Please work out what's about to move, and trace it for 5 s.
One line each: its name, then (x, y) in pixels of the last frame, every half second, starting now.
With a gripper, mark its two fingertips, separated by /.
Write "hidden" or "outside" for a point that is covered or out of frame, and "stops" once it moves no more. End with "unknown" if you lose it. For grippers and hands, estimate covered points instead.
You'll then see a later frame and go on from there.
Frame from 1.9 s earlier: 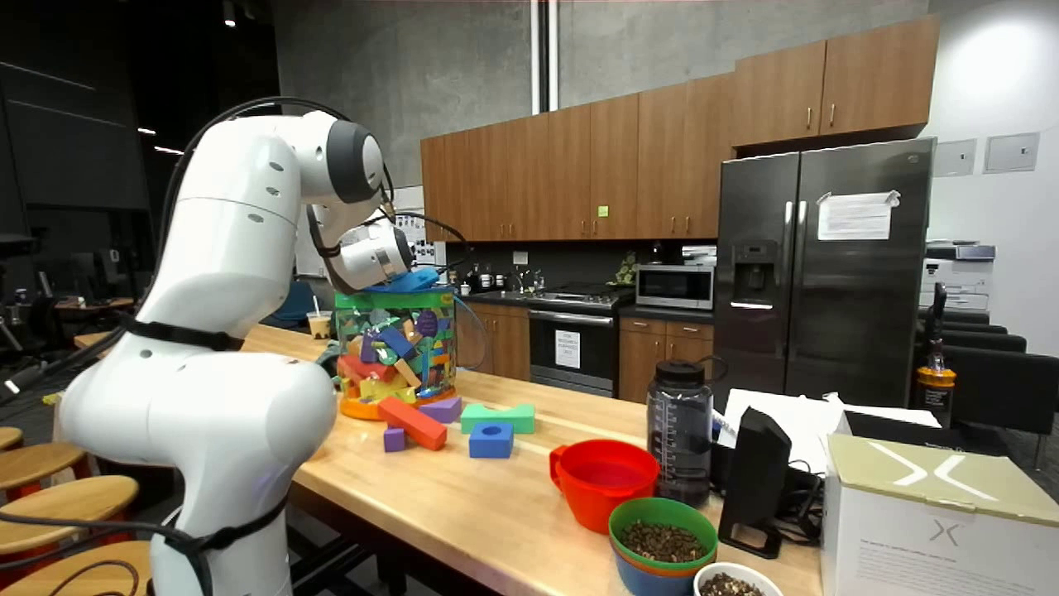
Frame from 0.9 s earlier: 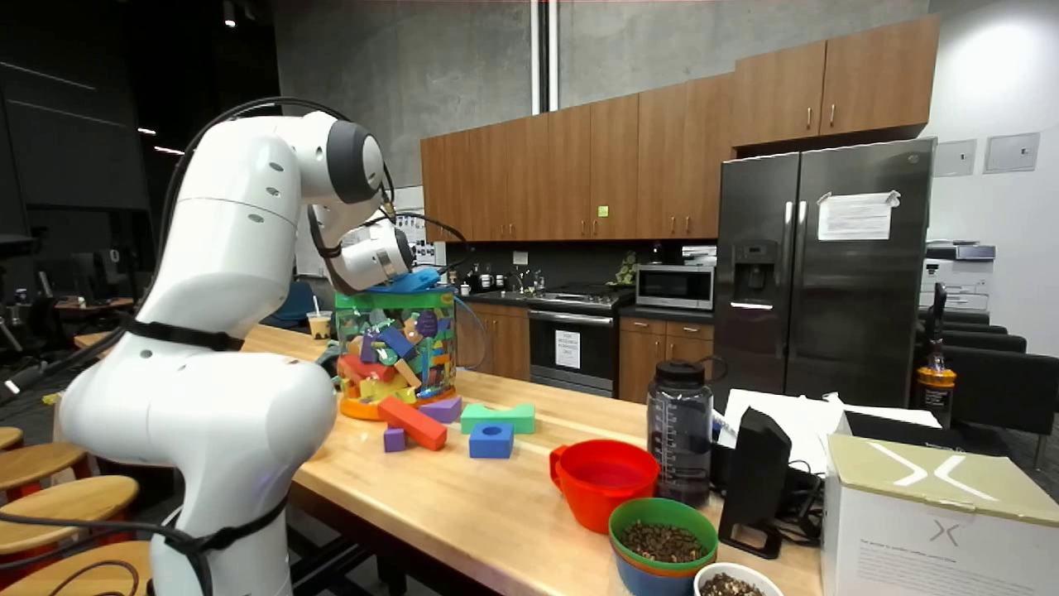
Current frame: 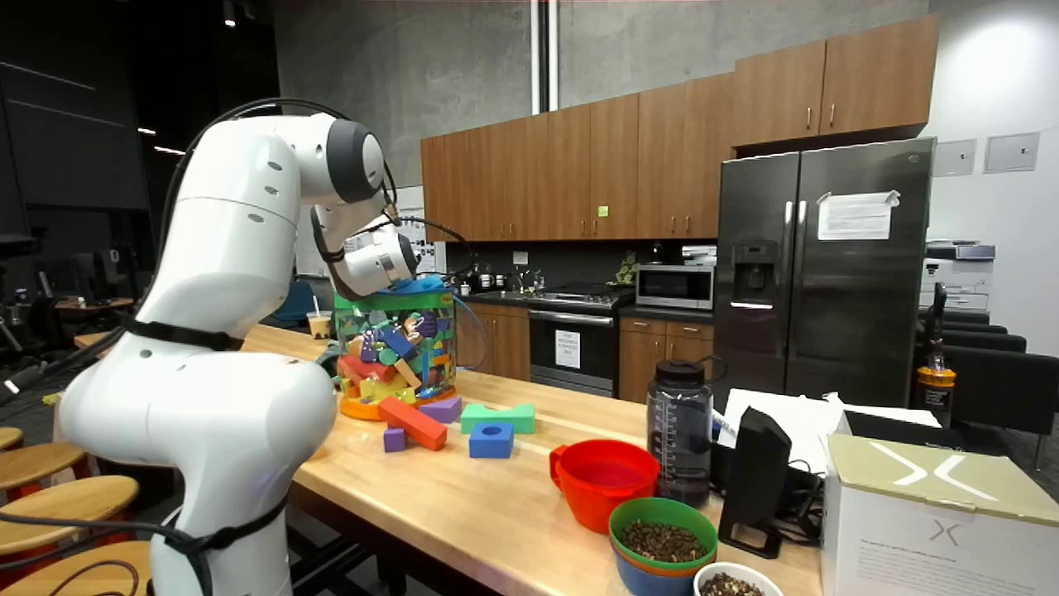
blue foam block: hidden hidden hidden hidden hidden hidden (439, 274) (452, 275) (465, 277) (466, 288) (448, 331)
gripper: (437, 317)/(410, 332) (433, 324)/(407, 337) (430, 326)/(415, 334) (430, 324)/(416, 331) (425, 306)/(413, 313) (432, 276)/(421, 284) (448, 271)/(436, 277) (490, 252)/(478, 257) (490, 260)/(476, 264) (473, 280)/(458, 283) (456, 323)/(441, 325)

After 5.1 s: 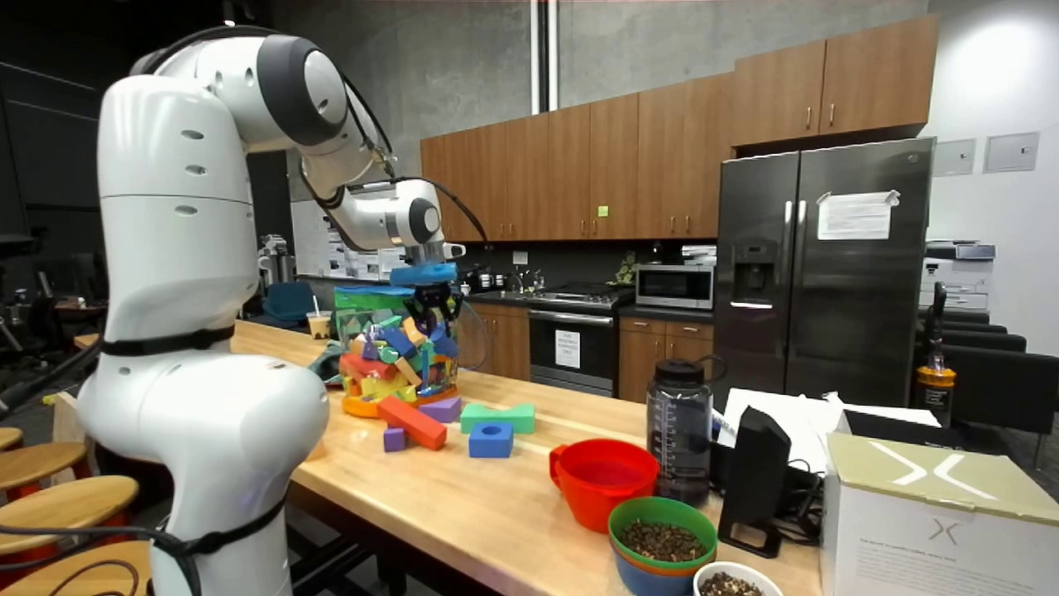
clear toy bag of colorful foam blocks: (397, 349) (385, 346) (376, 344) stops
blue foam block: (444, 343) (424, 354) (411, 361) (414, 372) (414, 388) (416, 401) (414, 401) (408, 400) stops
gripper: (448, 336)/(432, 338) (424, 346)/(409, 347) (417, 353)/(402, 354) (422, 367)/(407, 370) (419, 379)/(400, 383) (423, 375)/(388, 382) (416, 374)/(381, 379) (416, 375)/(381, 380) (432, 352)/(398, 359) (448, 316)/(417, 327) (461, 291)/(431, 305)

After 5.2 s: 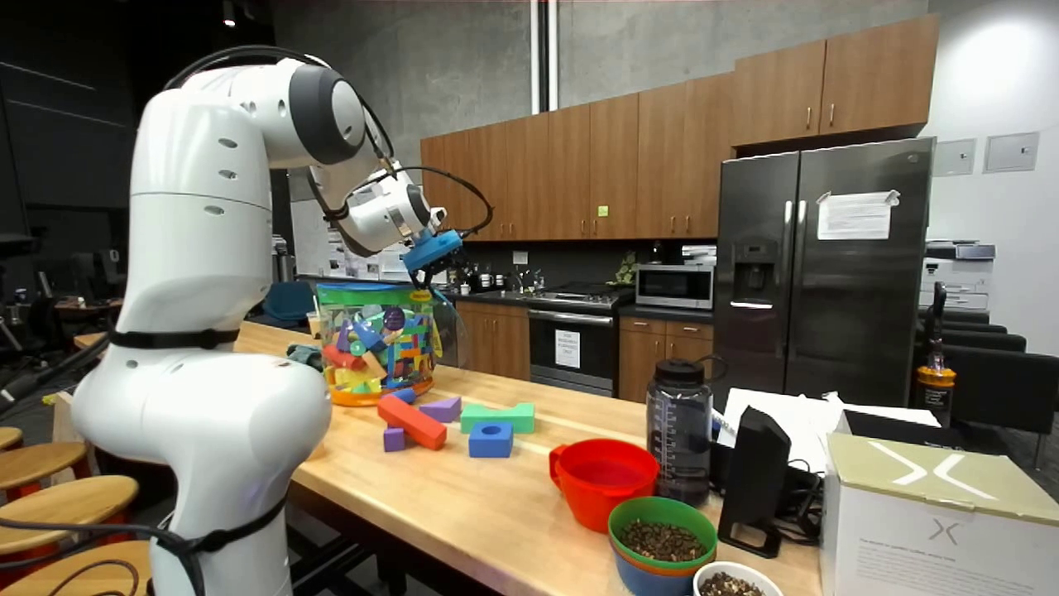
clear toy bag of colorful foam blocks: (376, 344) (376, 344) (376, 344) (376, 344) (376, 344) (384, 345) (396, 345) (408, 346) (413, 347) stops
gripper: (466, 280)/(438, 296) (466, 252)/(442, 272) (452, 262)/(427, 280) (440, 283)/(413, 297) (453, 287)/(426, 303) (465, 288)/(438, 306) (473, 287)/(447, 306) (477, 295)/(449, 315) (477, 303)/(448, 324) (460, 292)/(431, 310) (458, 276)/(431, 295)

